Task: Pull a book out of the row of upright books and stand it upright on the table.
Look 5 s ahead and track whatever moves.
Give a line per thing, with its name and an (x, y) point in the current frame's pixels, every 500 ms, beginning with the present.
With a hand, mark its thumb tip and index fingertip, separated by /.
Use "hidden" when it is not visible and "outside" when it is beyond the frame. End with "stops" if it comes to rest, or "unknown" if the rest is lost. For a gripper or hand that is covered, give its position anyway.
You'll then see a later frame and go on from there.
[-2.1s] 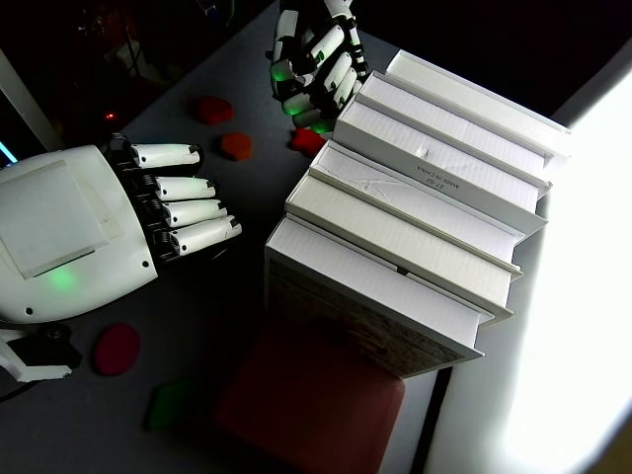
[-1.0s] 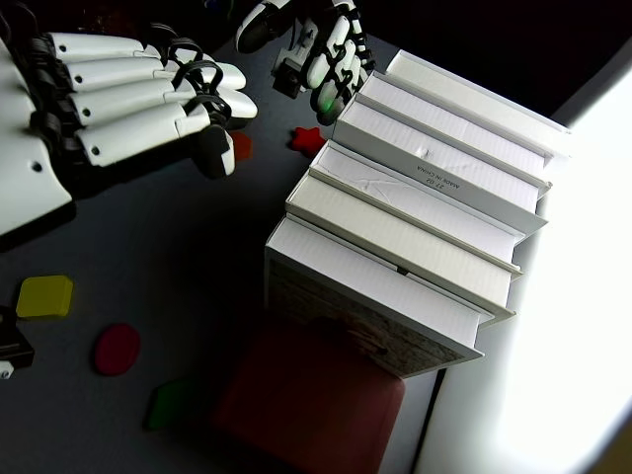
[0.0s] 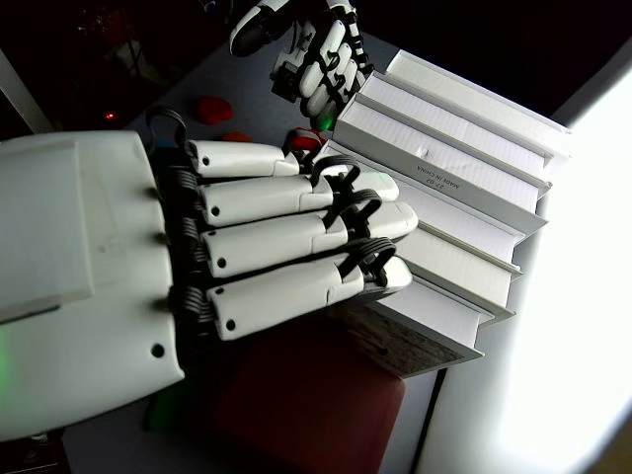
white book with portrait cover: (381, 233) (381, 233) (381, 233) (381, 233) (381, 233) (379, 230) (366, 217) (340, 197) (316, 182) stops
white book with column logo: (415, 199) (415, 199) (415, 199) (415, 199) (415, 199) (415, 198) (416, 194) stops
left robot hand: (173, 207)/(338, 170) (235, 212)/(394, 176) (257, 198)/(394, 161) (273, 196)/(410, 161) (268, 195)/(409, 165) (250, 192)/(395, 168) (216, 163)/(357, 141) (151, 135)/(293, 107) (97, 119)/(234, 87) (91, 120)/(227, 89) (87, 122)/(226, 90)
right robot hand: (234, 52)/(303, 95) (234, 58)/(300, 96) (231, 61)/(296, 100) (228, 56)/(292, 99) (226, 51)/(292, 95) (224, 52)/(288, 97) (224, 54)/(285, 100) (224, 59)/(284, 103) (225, 57)/(288, 98) (235, 33)/(303, 75) (233, 14)/(316, 48)

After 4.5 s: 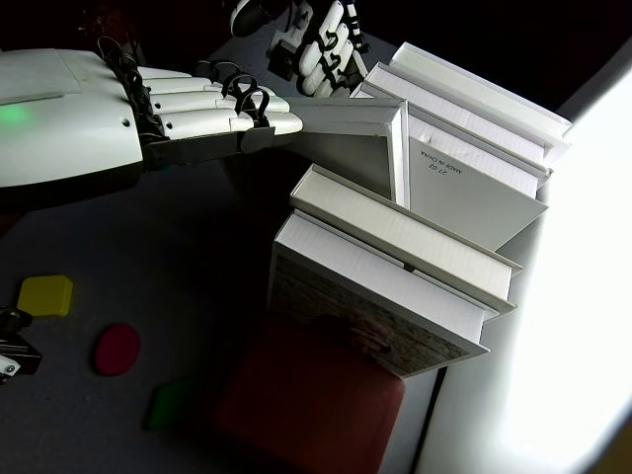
white book with portrait cover: (315, 184) (316, 186) (317, 188) (317, 188) (317, 187) (319, 187) (290, 212) (286, 216) (257, 206) (221, 193) (186, 179)
book with cream pages: (378, 260) (378, 261) (377, 262) (377, 262) (377, 262) (377, 262) (354, 331) (348, 338) (347, 338) stops
book with brown picture cover: (365, 295) (365, 296) (364, 297) (364, 297) (364, 297) (364, 297) (333, 373) (326, 381) (326, 380) (327, 376) (329, 373)
white book with column logo: (418, 189) (417, 190) (417, 192) (417, 192) (417, 192) (417, 192) (418, 193) (418, 193) (416, 196) (413, 200) (410, 204)
left robot hand: (91, 120)/(227, 89) (87, 122)/(226, 90) (87, 118)/(220, 69) (109, 111)/(228, 16) (140, 131)/(278, 45) (166, 156)/(294, 75) (169, 175)/(237, 132) (161, 180)/(229, 136) (131, 161)/(196, 117) (94, 136)/(156, 94) (58, 112)/(117, 70)
right robot hand: (235, 33)/(303, 75) (233, 14)/(316, 48) (234, 0)/(326, 28) (241, 1)/(322, 33) (242, 4)/(318, 33) (240, 7)/(312, 27) (238, 8)/(306, 27) (236, 10)/(304, 32) (235, 10)/(303, 34) stops

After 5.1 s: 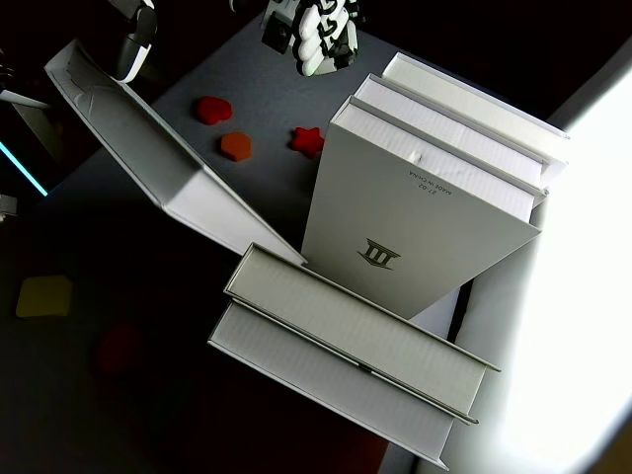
white book with portrait cover: (179, 177) (180, 180) (181, 183) (181, 184) (181, 189) (180, 204) (175, 232) (169, 250) stops
book with cream pages: (350, 333) (350, 332) (350, 332) (350, 332) (350, 332) (357, 335) (366, 339) stops
dark red oval block: (117, 350) (117, 350) (117, 350) (117, 350) (117, 350) (117, 350) (115, 360) (114, 378) (114, 384) stops
left robot hand: (50, 107)/(109, 65) (69, 111)/(128, 77) (88, 116)/(148, 89) (86, 119)/(148, 93) (86, 124)/(147, 97) (95, 140)/(169, 87) (92, 142)/(187, 56) (58, 99)/(148, 45) (41, 51)/(117, 61) outside outside
right robot hand: (233, 10)/(304, 39) (233, 12)/(302, 40) (232, 15)/(300, 41) (230, 15)/(298, 42) (231, 16)/(300, 42) (265, 18)/(323, 59) (318, 25)/(352, 85) (326, 20)/(361, 70) (346, 3)/(387, 29) outside outside

